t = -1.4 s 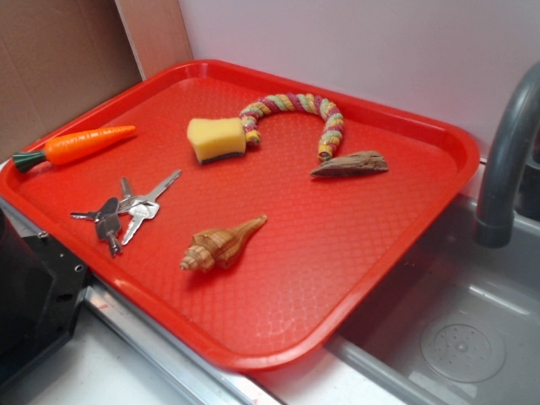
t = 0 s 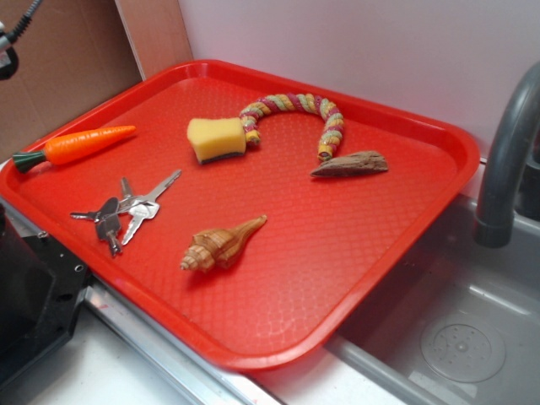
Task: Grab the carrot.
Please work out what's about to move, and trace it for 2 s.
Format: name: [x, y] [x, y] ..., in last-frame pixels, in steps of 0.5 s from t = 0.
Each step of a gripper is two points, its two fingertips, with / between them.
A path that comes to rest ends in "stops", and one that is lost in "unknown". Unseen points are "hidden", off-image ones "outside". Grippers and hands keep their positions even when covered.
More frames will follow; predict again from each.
orange toy carrot: [74, 146] [74, 146] [74, 148] [92, 157] [103, 162]
robot's right gripper: outside/[11, 59] [26, 78]/[41, 110] [69, 126]/[77, 159] [101, 149]/[109, 172] [101, 138]/[117, 159]

